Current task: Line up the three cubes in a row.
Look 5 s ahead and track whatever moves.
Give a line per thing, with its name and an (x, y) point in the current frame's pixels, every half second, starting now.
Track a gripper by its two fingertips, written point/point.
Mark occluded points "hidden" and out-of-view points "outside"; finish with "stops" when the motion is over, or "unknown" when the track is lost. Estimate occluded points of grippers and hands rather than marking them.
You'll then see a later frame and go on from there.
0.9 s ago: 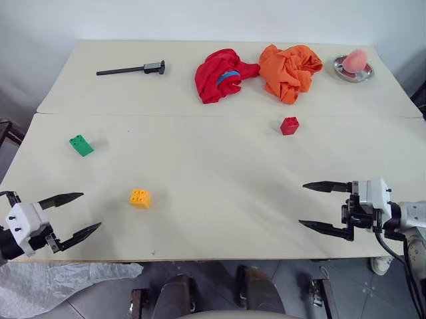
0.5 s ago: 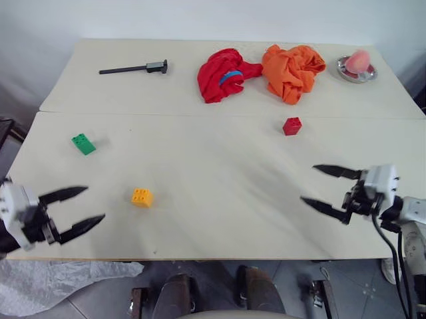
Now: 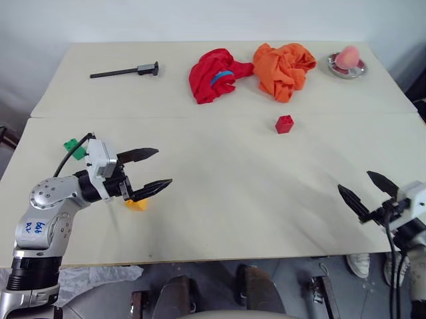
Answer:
red toy block: (284, 124) (292, 124) (286, 123) (266, 132) (262, 152) (258, 171) (262, 172) (265, 173) stops
green toy block: (75, 149) (79, 144) (73, 147) (70, 148) (72, 148) (74, 147) (80, 144) (85, 141) (86, 141) (85, 142) (88, 138)
yellow toy block: (136, 201) (139, 199) (135, 201) (133, 203) (134, 201) (135, 200) (139, 197) (143, 195) stops
left gripper: (159, 150)/(172, 179) (157, 159)/(170, 187) (155, 161)/(169, 189) (153, 162)/(168, 191) (147, 161)/(163, 190) (142, 160)/(158, 189) (44, 205)/(73, 215) (18, 182)/(54, 183) (51, 149)/(82, 146) (75, 141)/(106, 136) (81, 140)/(93, 137)
right gripper: (367, 171)/(338, 185) (313, 106)/(285, 118) (293, 116)/(276, 127) (269, 127)/(260, 139) (264, 143)/(261, 161) (258, 159)/(262, 184) (268, 162)/(271, 196) (268, 162)/(269, 197) (265, 157)/(264, 193) (260, 158)/(258, 193) (261, 162)/(258, 196)

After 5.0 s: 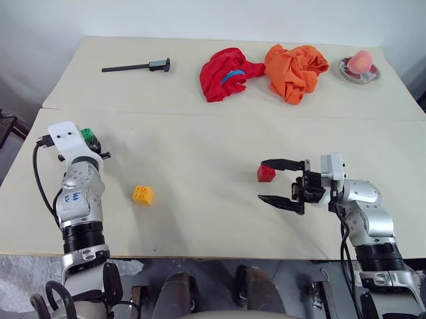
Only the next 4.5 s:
green toy block: (88, 138) (170, 148) (215, 165) (230, 173) stops
yellow toy block: (143, 195) (146, 193) (148, 193) (147, 194) (145, 194) (143, 195) (146, 193) (161, 186) (178, 179) (195, 171)
left gripper: (81, 140)/(93, 137) (163, 139)/(170, 156) (211, 155)/(214, 170) (233, 159)/(232, 181) (195, 135)/(196, 166) (146, 142)/(152, 173) (130, 173)/(137, 203) (145, 174)/(152, 200) (169, 167)/(173, 188) (192, 161)/(194, 177)
right gripper: (261, 162)/(258, 196) (310, 162)/(300, 193) (315, 170)/(304, 201) (315, 172)/(302, 203) (300, 164)/(290, 196) (279, 163)/(275, 197) (272, 173)/(272, 210) (280, 179)/(278, 214) (292, 183)/(287, 216) (304, 187)/(296, 218)

